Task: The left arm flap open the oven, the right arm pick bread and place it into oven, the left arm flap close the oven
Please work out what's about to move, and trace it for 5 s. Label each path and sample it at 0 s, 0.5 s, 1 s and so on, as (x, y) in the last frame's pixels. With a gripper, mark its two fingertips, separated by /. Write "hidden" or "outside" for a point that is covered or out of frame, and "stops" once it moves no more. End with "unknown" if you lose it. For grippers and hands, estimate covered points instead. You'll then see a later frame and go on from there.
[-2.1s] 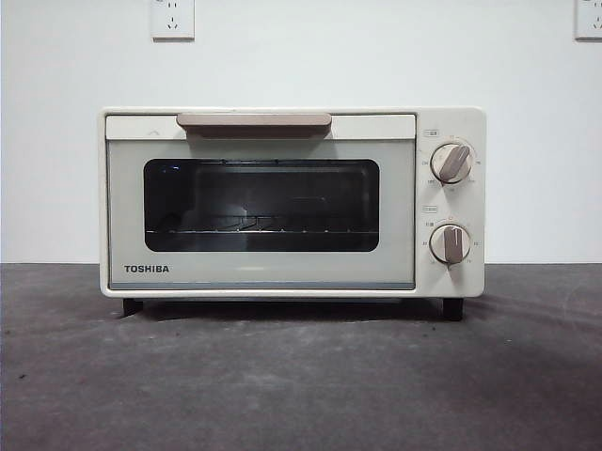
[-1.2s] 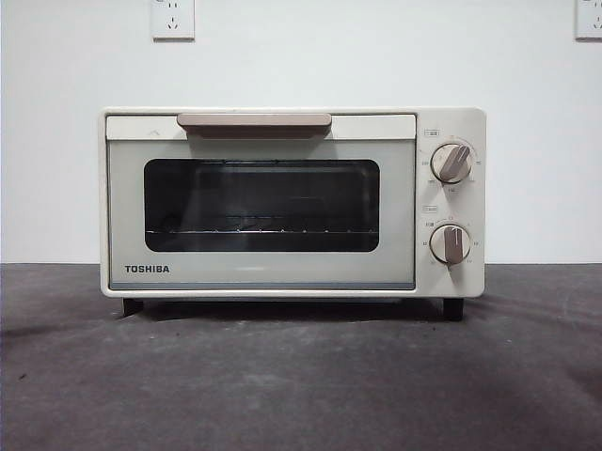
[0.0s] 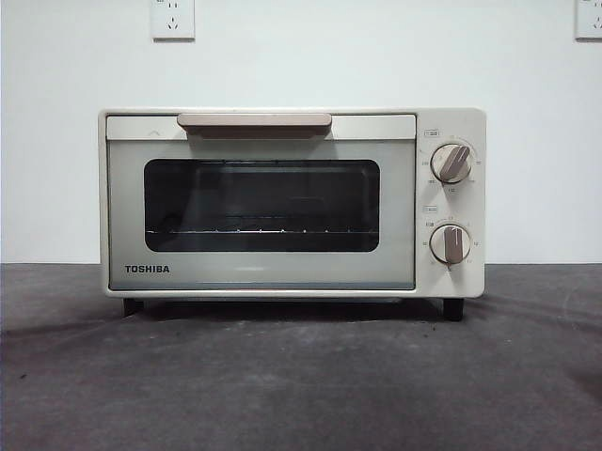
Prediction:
left gripper: outside outside outside outside outside outside outside (205, 48)/(213, 40) (240, 99)/(247, 93) (245, 116)/(253, 112) (249, 122)/(257, 117)

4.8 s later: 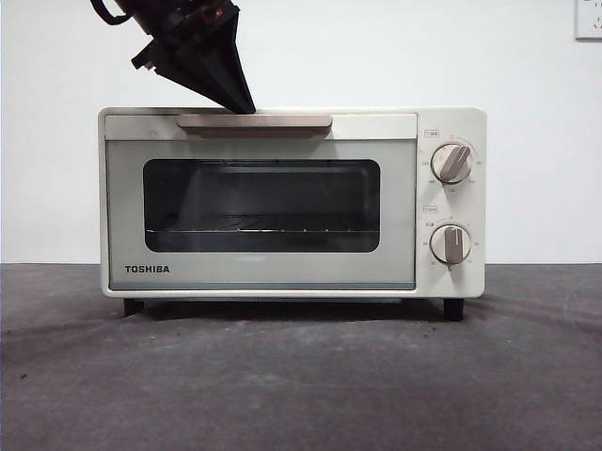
oven door with glass window: (262, 202) (257, 200) (252, 218) (249, 277) (247, 314) stops
golden bread: hidden hidden hidden hidden hidden hidden (387, 101) (312, 179) (315, 199) (320, 209) (322, 216)
left gripper: (245, 116)/(254, 113) (255, 131)/(263, 125) (258, 168)/(268, 161) (248, 252)/(260, 245) (221, 206)/(235, 198) (192, 72)/(206, 62) outside outside outside outside outside
right gripper: outside outside outside outside outside outside (363, 73)/(408, 102) (306, 155)/(331, 180) (309, 179)/(332, 200) (297, 176)/(343, 208) (286, 152)/(353, 197)

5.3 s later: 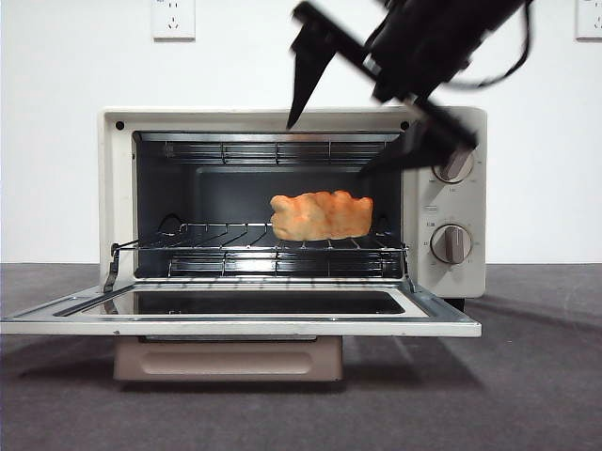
oven door with glass window: (246, 316) (246, 316) (246, 316) (246, 316) (246, 316) (246, 316) (246, 316) (248, 314) (251, 291) (254, 229) (259, 205)
golden bread: (322, 216) (322, 216) (322, 216) (322, 216) (322, 216) (322, 216) (322, 216) (322, 216) (324, 211) (324, 201) (323, 203)
left gripper: outside outside outside (67, 120)/(76, 113) (18, 286)/(28, 278) (1, 330)/(6, 322) (1, 356)/(6, 347) (3, 370)/(12, 362) (20, 349)/(29, 340) (71, 275)/(79, 268) (114, 190)/(119, 185)
right gripper: (288, 129)/(357, 176) (311, 53)/(389, 116) outside outside outside outside outside outside outside outside outside

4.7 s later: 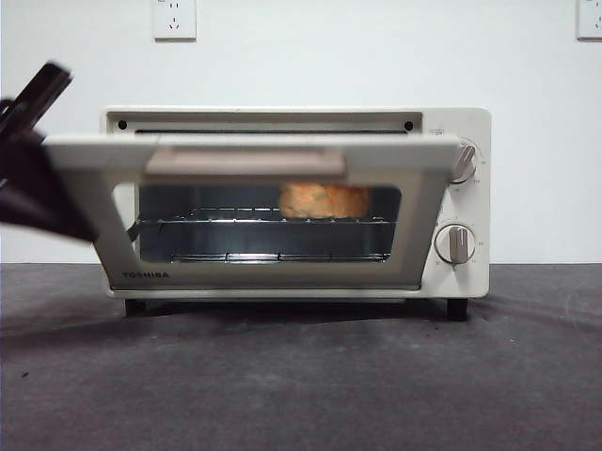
left gripper: (91, 241)/(98, 236) (124, 168)/(129, 163) (144, 121)/(149, 116) outside outside outside outside outside outside outside outside

